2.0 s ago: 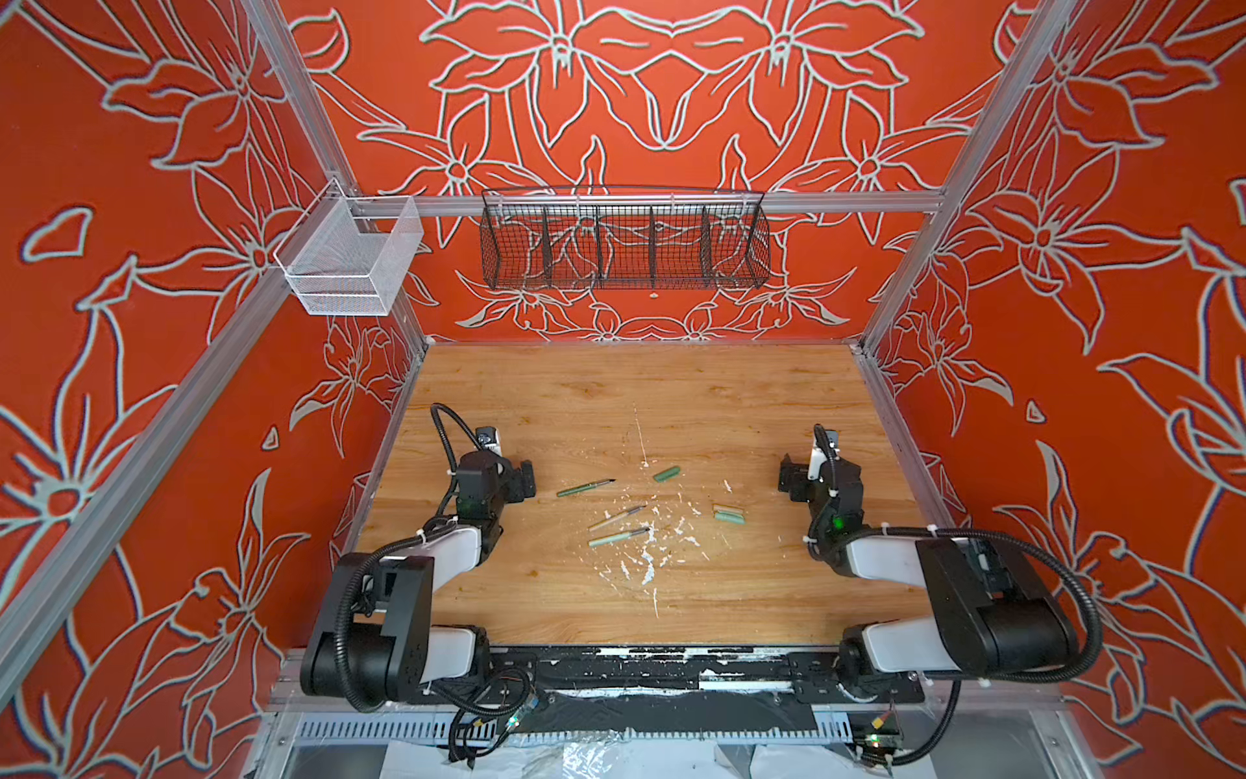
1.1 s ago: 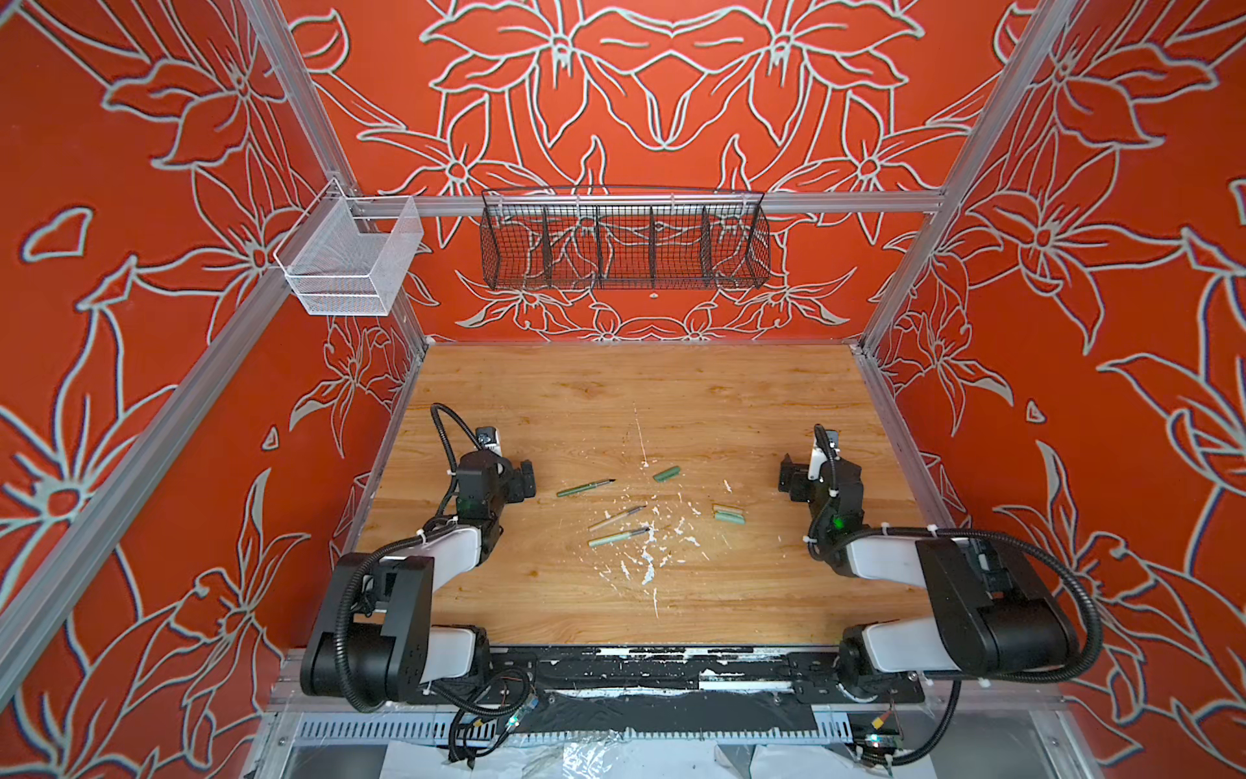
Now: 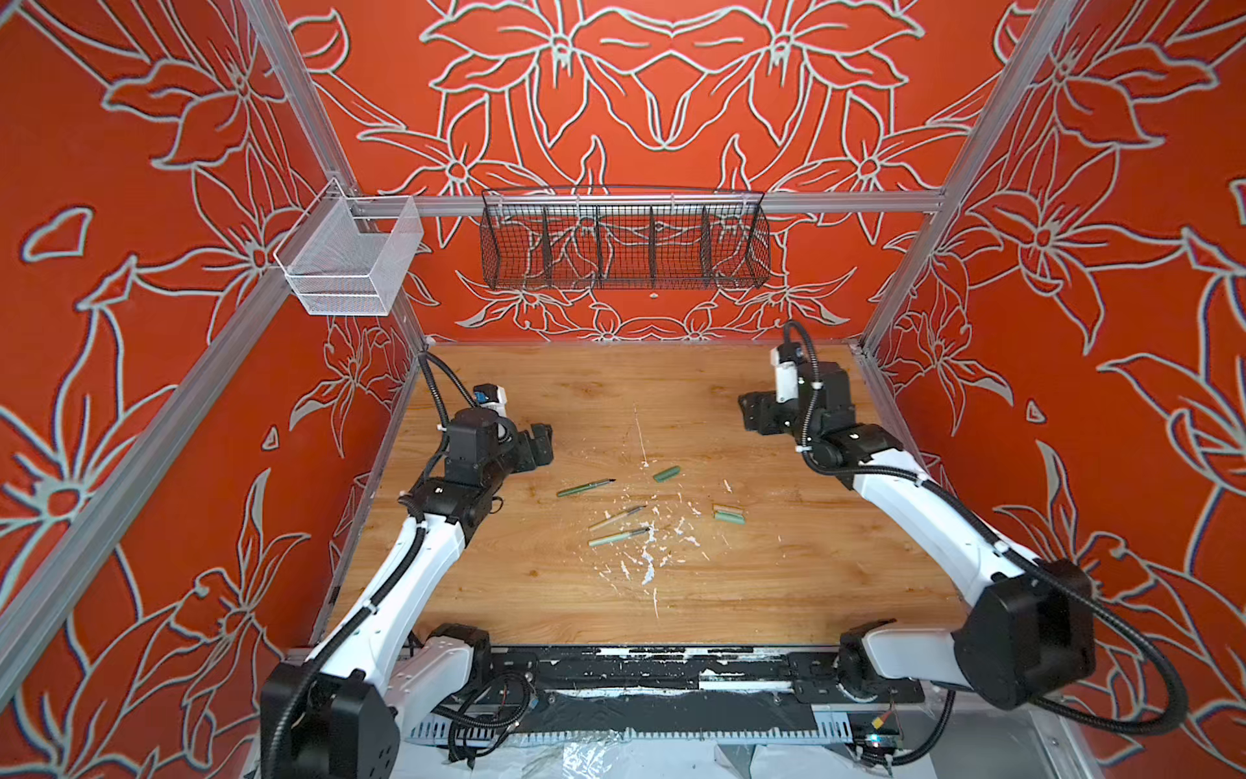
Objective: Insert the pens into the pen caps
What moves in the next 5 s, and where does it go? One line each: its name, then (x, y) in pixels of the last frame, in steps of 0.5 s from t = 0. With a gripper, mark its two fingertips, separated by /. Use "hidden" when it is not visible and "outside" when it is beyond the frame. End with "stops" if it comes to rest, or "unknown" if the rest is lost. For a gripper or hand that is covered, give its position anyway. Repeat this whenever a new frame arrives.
robot's left gripper: (504, 437)/(550, 430) (522, 476)/(567, 470) (525, 484)/(569, 478) (522, 486)/(566, 480) stops
robot's right gripper: (740, 400)/(777, 396) (672, 474)/(700, 473) (656, 465)/(683, 462) (663, 471)/(690, 465) (679, 469)/(706, 463) (658, 471)/(686, 464) (683, 480)/(711, 471) (685, 468)/(712, 459) (664, 479)/(688, 470) (660, 496)/(685, 492) (662, 468)/(687, 467)

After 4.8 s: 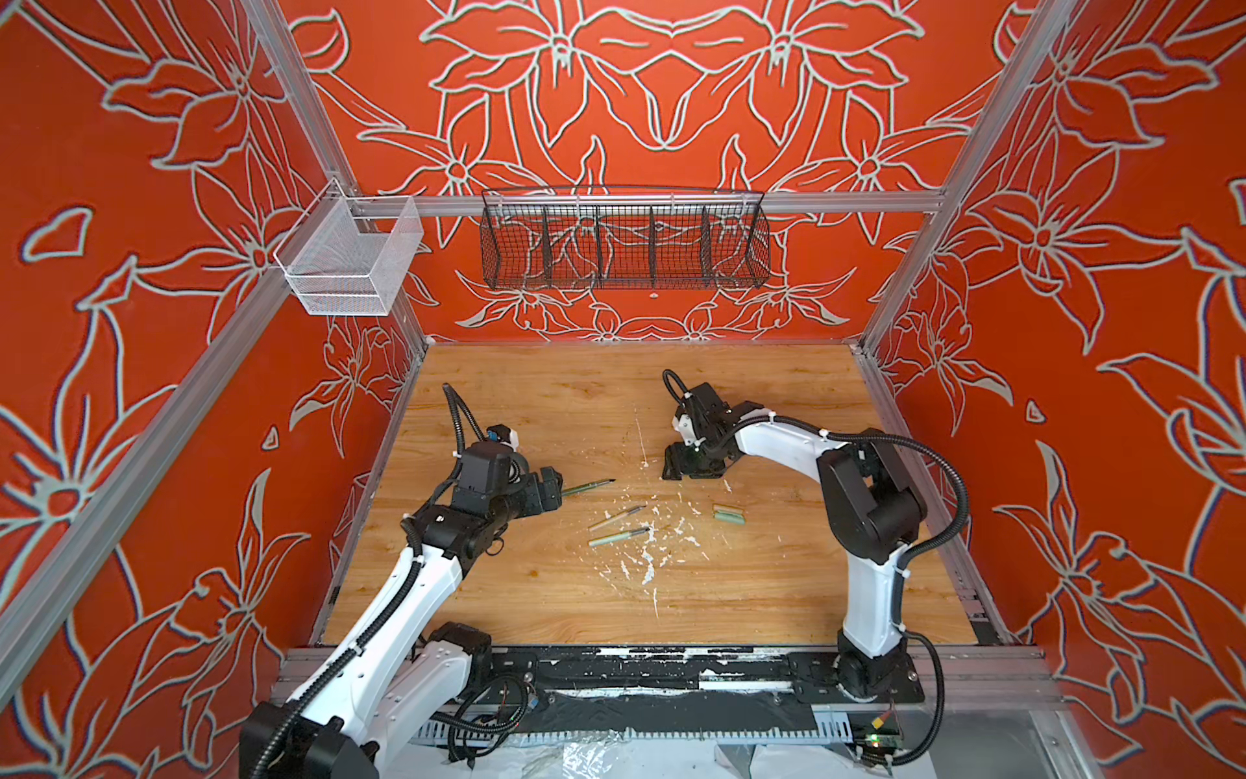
robot's left gripper: (514, 487)/(560, 479) (516, 488)/(561, 480) (517, 487)/(563, 480) (519, 489)/(564, 481) (520, 494)/(565, 487) (520, 496)/(565, 490) (521, 499)/(566, 492) (523, 502)/(568, 496) (531, 505)/(575, 501) stops
robot's right gripper: (664, 476)/(689, 475) (663, 460)/(687, 460) (676, 454)/(692, 454) (678, 449)/(689, 449) (679, 452)/(689, 452) stops

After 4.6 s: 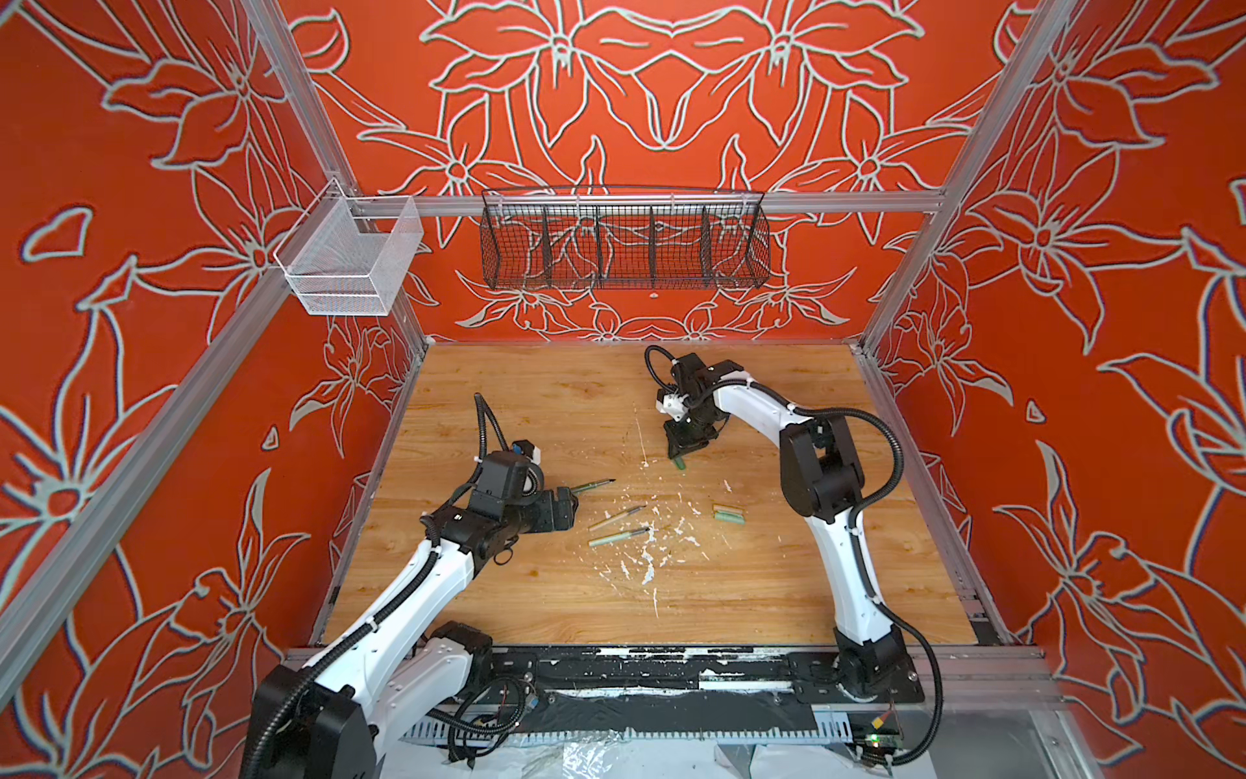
dark green pen cap: (677, 460) (683, 461) (688, 463) (691, 464) (691, 464) (689, 464) (687, 462) (687, 461) (687, 458) (697, 443) (712, 421)
dark green pen: (586, 487) (586, 487) (586, 487) (586, 487) hidden hidden (580, 489) (583, 488) (586, 487) (615, 480) (660, 468)
robot's left gripper: (532, 506)/(576, 503) (541, 505)/(586, 503) (547, 490)/(591, 495) (553, 487)/(591, 500) (567, 481)/(594, 493) (576, 499)/(597, 505) (572, 503)/(588, 507) (577, 502)/(585, 504) (581, 500)/(583, 501) (636, 491)/(638, 492) (661, 492)/(663, 493)
robot's right gripper: (671, 456)/(679, 453) (674, 455)/(679, 453) (686, 451)/(690, 450) (688, 455)/(692, 455) (688, 460)/(692, 460) (685, 458)/(689, 459) (684, 457)/(688, 457) (684, 456)/(688, 456) (684, 452)/(688, 452) (689, 433)/(692, 433) (714, 406)/(717, 406)

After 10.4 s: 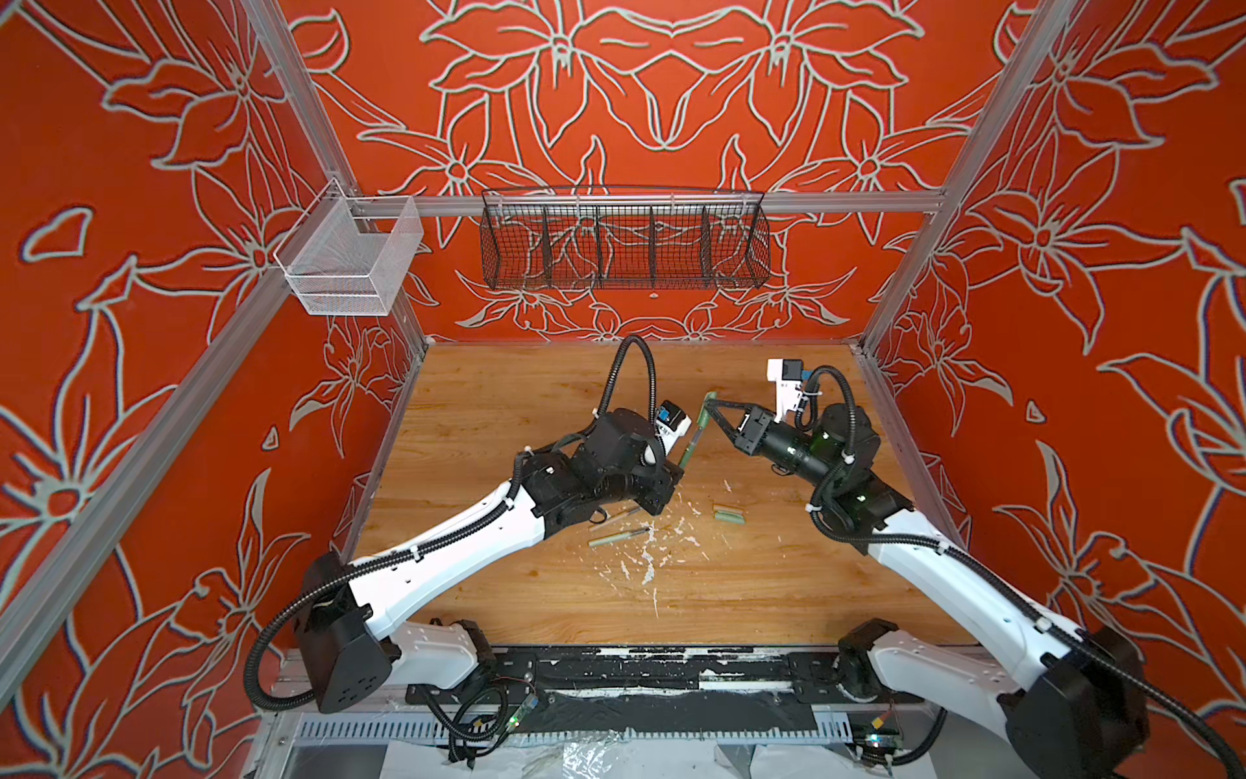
robot's left gripper: (678, 471)/(680, 473) (677, 469)/(679, 471) (675, 465)/(678, 467) (679, 458)/(681, 459) (682, 453)/(684, 455) (680, 450)/(682, 451) (682, 453)/(684, 455) (683, 454)/(685, 456) (684, 453)/(686, 455) (674, 437)/(706, 464) (685, 449)/(703, 465)
robot's right gripper: (707, 404)/(709, 404) (708, 409)/(710, 409) (706, 410)/(707, 411) (695, 423)/(699, 422) (701, 420)/(709, 417) (689, 415)/(696, 414) (686, 411)/(692, 409) stops

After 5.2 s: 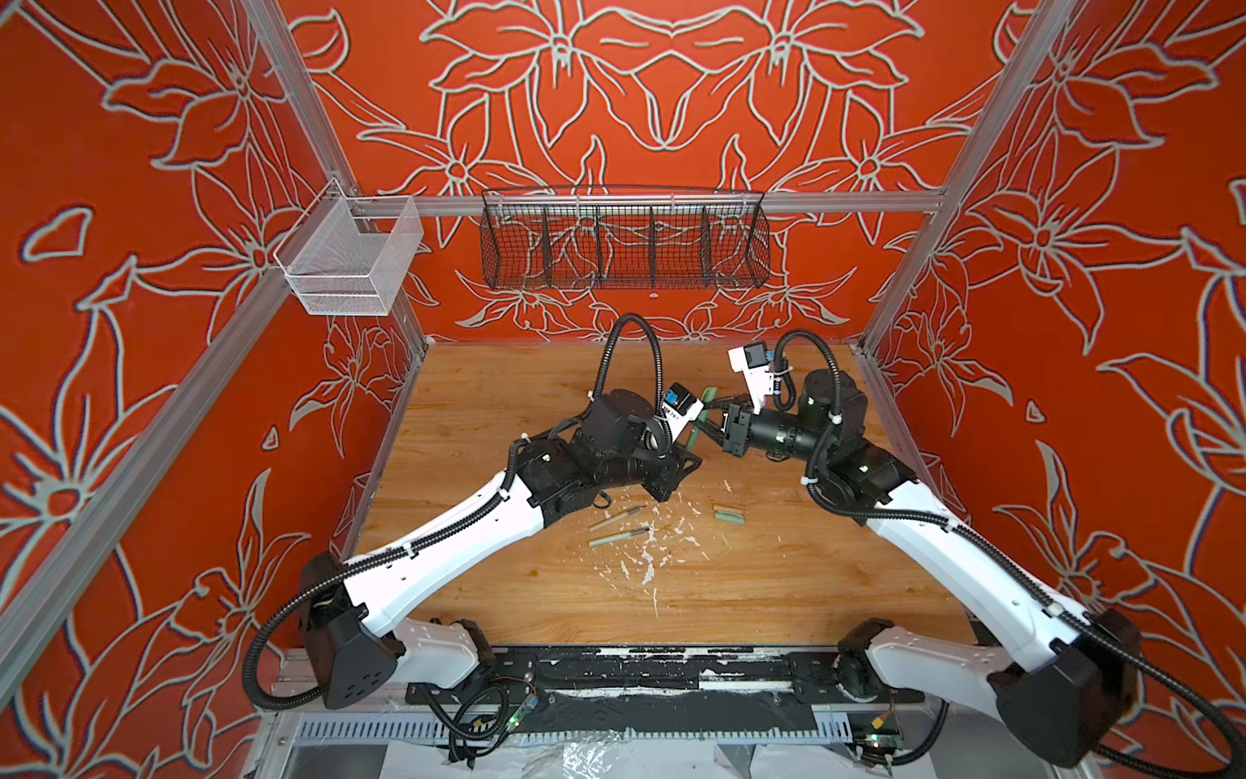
dark green pen cap: (707, 403) (707, 407) (703, 403) (707, 407) (705, 414) (705, 417) (708, 415) (713, 411) (709, 431) (704, 452) (702, 451)
dark green pen: (695, 432) (695, 434) (693, 430) (695, 436) (695, 442) (695, 444) (698, 440) (702, 437) (698, 461) (694, 484) (692, 481)
robot's left gripper: (689, 453)/(700, 463) (688, 452)/(697, 458) (688, 451)/(692, 453) (691, 456)/(694, 458) (692, 464)/(695, 466) (692, 463)/(694, 466) (693, 459)/(696, 462) (704, 442)/(706, 444) (702, 440)/(705, 442) (701, 436)/(703, 437) (685, 386)/(695, 391)
robot's right gripper: (683, 410)/(685, 409) (682, 414)/(685, 412) (686, 419)/(696, 412) (717, 411)/(731, 406) (707, 405)/(714, 400) (705, 406)/(709, 403) (707, 406)/(709, 405) (716, 393)/(718, 392) (717, 396)/(719, 395) (710, 411)/(712, 410) (705, 443)/(708, 443)

